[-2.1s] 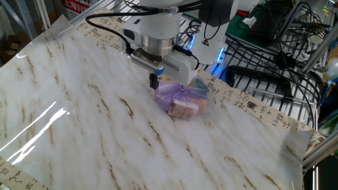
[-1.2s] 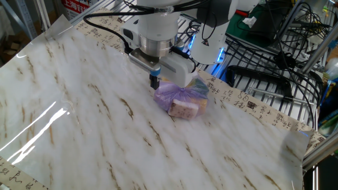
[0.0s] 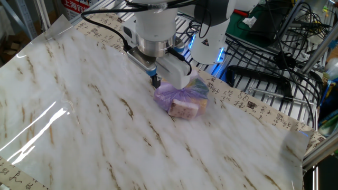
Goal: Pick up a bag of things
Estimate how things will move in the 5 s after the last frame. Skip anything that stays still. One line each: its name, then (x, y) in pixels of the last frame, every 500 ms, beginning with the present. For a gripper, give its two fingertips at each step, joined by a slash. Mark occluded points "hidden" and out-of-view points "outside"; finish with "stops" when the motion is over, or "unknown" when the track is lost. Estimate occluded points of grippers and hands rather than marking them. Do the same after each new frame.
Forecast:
gripper: (157, 86)/(157, 86) (157, 86)/(157, 86) (157, 87)/(157, 87) (157, 87)/(157, 87) (157, 87)/(157, 87) (157, 87)/(157, 87) (157, 86)/(157, 86) (158, 86)/(158, 86) (160, 86)/(160, 86) (169, 83)/(169, 83) (177, 83)/(177, 83)

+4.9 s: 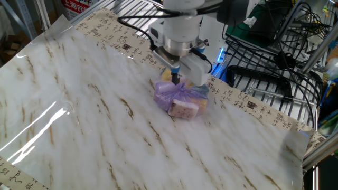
gripper: (176, 83)/(176, 83) (180, 82)/(180, 82) (182, 80)/(182, 80) (186, 79)/(186, 79) (186, 80)/(186, 80) (185, 83)/(185, 83) (184, 85)/(184, 85) (184, 85)/(184, 85) (184, 85)/(184, 85) (184, 85)/(184, 85) (176, 78)/(192, 91)

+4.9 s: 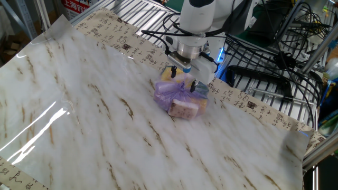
purple plastic bag of sponges: (181, 93) (181, 93) (181, 93) (181, 93) (181, 93) (181, 93) (181, 93) (181, 93) (181, 93) (180, 92) (174, 94)
gripper: (184, 85)/(184, 85) (176, 78)/(193, 91) (177, 79)/(193, 91) (176, 80)/(193, 92) (175, 81)/(192, 93) (175, 81)/(192, 93) (175, 81)/(192, 93) (175, 81)/(192, 93) (184, 87)/(184, 87) (185, 79)/(185, 79) (182, 76)/(182, 76)

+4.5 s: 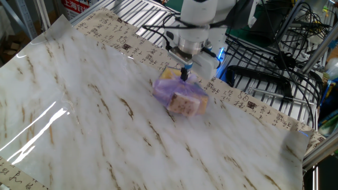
purple plastic bag of sponges: (180, 92) (174, 94) (168, 96) (162, 98) (159, 104) (156, 109) (154, 114) (151, 116) stops
gripper: (185, 79)/(185, 79) (182, 76)/(182, 76) (179, 77)/(179, 77) (170, 82)/(170, 82) (162, 86)/(162, 86) (160, 89)/(160, 89) (160, 90)/(160, 90) (160, 90)/(160, 90) (160, 90)/(160, 90) (155, 81)/(174, 97) (165, 77)/(184, 91)

